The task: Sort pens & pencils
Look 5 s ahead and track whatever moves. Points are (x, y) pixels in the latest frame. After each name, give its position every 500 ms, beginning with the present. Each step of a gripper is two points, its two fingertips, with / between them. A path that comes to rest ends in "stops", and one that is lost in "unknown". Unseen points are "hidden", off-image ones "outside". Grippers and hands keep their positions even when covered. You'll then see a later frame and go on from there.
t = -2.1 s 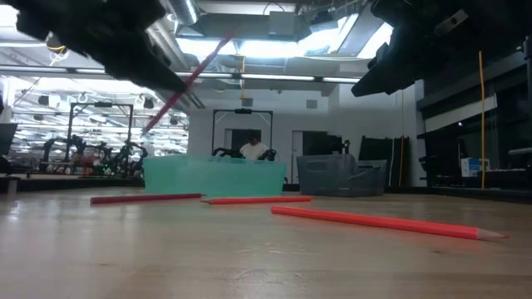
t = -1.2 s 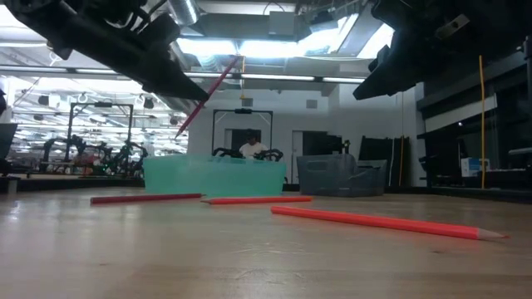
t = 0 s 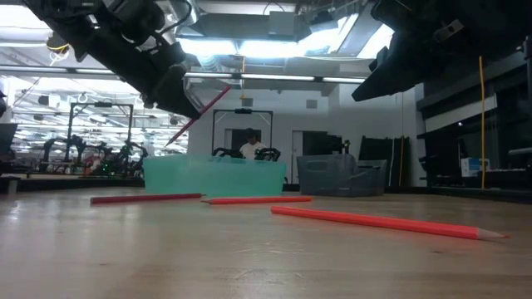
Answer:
dark red pencil: (198, 115) (209, 131) (219, 143) hidden hidden hidden hidden hidden hidden hidden hidden
robot's left gripper: (198, 117)/(198, 117) (196, 126)/(197, 126) (212, 152)/(213, 152) (206, 168)/(206, 168) (204, 168)/(205, 169) (207, 155)/(207, 155) (199, 106)/(199, 105) (174, 103)/(173, 101) (148, 101)/(146, 99) (149, 129)/(151, 124) (143, 156)/(147, 154)
robot's right gripper: (355, 97)/(354, 98) (350, 100)/(349, 101) (350, 104)/(349, 104) (350, 104)/(350, 105) (351, 104)/(350, 105) (354, 110)/(354, 110) (356, 110)/(355, 110) (364, 104)/(363, 105) (369, 99)/(367, 100) stops

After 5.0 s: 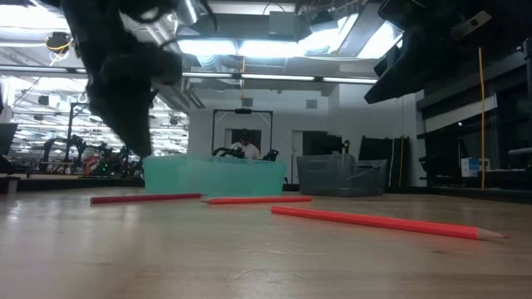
dark red pencil: (148, 198) (148, 198) (148, 198) (148, 198) (148, 198) (148, 198) (150, 198) (154, 198) (164, 185) (172, 136) (186, 104)
robot's left gripper: (143, 156)/(147, 154) (148, 175)/(152, 175) (155, 178)/(160, 179) (147, 203)/(152, 205) (149, 204)/(155, 205) (150, 204)/(156, 205) (155, 204)/(155, 204) (153, 204)/(154, 205) (166, 188)/(166, 188) (173, 141)/(173, 141) (185, 103)/(185, 103)

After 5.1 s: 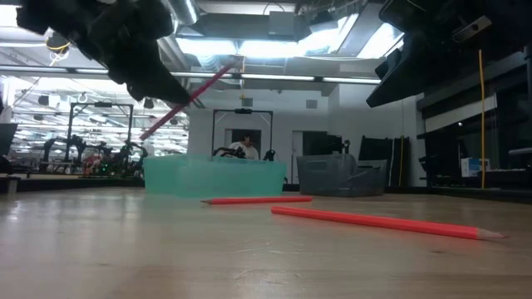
dark red pencil: (190, 99) (193, 98) (194, 103) (196, 110) (206, 122) (215, 134) hidden hidden hidden hidden hidden
robot's left gripper: (189, 101)/(189, 101) (193, 98)/(193, 97) (193, 99)/(194, 99) (195, 112)/(196, 112) (200, 122)/(201, 121) (210, 141)/(210, 141) (207, 150)/(208, 150) (203, 164)/(203, 164) (208, 162)/(210, 162) (218, 152)/(219, 152) (227, 115)/(227, 112)

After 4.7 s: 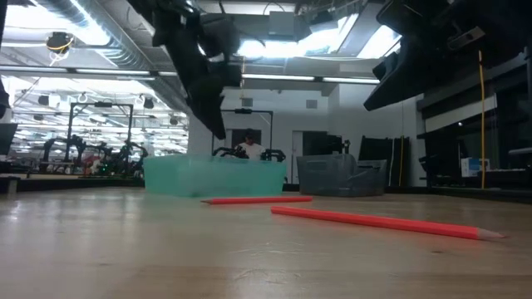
robot's left gripper: (222, 138)/(222, 138) (231, 107)/(230, 103) (253, 107)/(252, 102) (258, 140)/(260, 136) (258, 142)/(261, 139) (255, 169)/(257, 167) (264, 161)/(267, 159) (263, 188)/(266, 188) (260, 203)/(263, 204) (256, 211)/(259, 211) (257, 211)/(258, 211)

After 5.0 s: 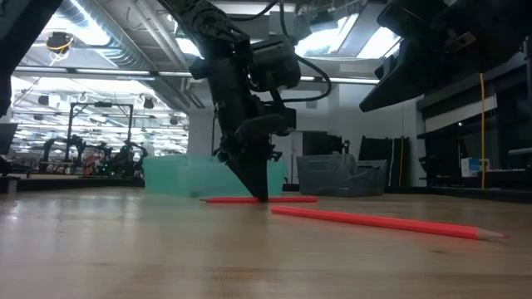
bright orange pencil: (259, 199) (254, 188) (249, 177) (238, 145) (221, 123) (222, 114) (225, 106) (224, 102) (219, 100) (212, 119) (214, 130)
robot's left gripper: (257, 211)/(258, 211) (255, 209)/(255, 209) (246, 183)/(246, 183) (243, 140)/(243, 140) (223, 123)/(223, 122) (226, 112)/(226, 111) (234, 96)/(234, 95) (226, 99)/(227, 99) (218, 101)/(219, 101) (213, 117)/(215, 117) (216, 128)/(217, 128)
robot's right gripper: (365, 108)/(362, 109) (366, 108)/(363, 110) (369, 113)/(366, 114) stops

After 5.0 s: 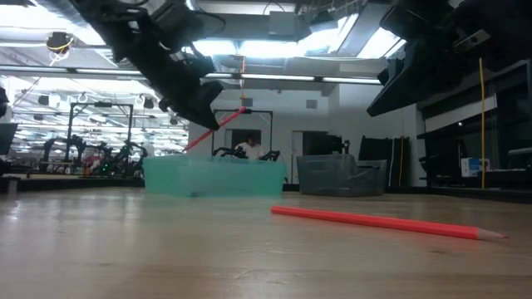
bright orange pencil: (214, 130) (216, 145) (213, 159) hidden hidden hidden hidden hidden hidden hidden hidden
robot's left gripper: (216, 128)/(217, 128) (214, 146)/(214, 146) (203, 157)/(203, 157) (207, 155)/(209, 156) (231, 114)/(234, 113) (228, 50)/(229, 47) (208, 31)/(204, 25) (172, 40)/(162, 30) (150, 38)/(138, 28) (138, 50)/(124, 40) (131, 50)/(116, 40)
robot's right gripper: (373, 112)/(370, 113) (373, 111)/(369, 113) (373, 112)/(370, 113) (373, 112)/(370, 113) (371, 114)/(368, 115) (377, 117)/(374, 119) (384, 110)/(380, 113) (384, 93)/(376, 104) (373, 112)/(365, 122) (412, 176)/(409, 178) (441, 220)/(441, 220)

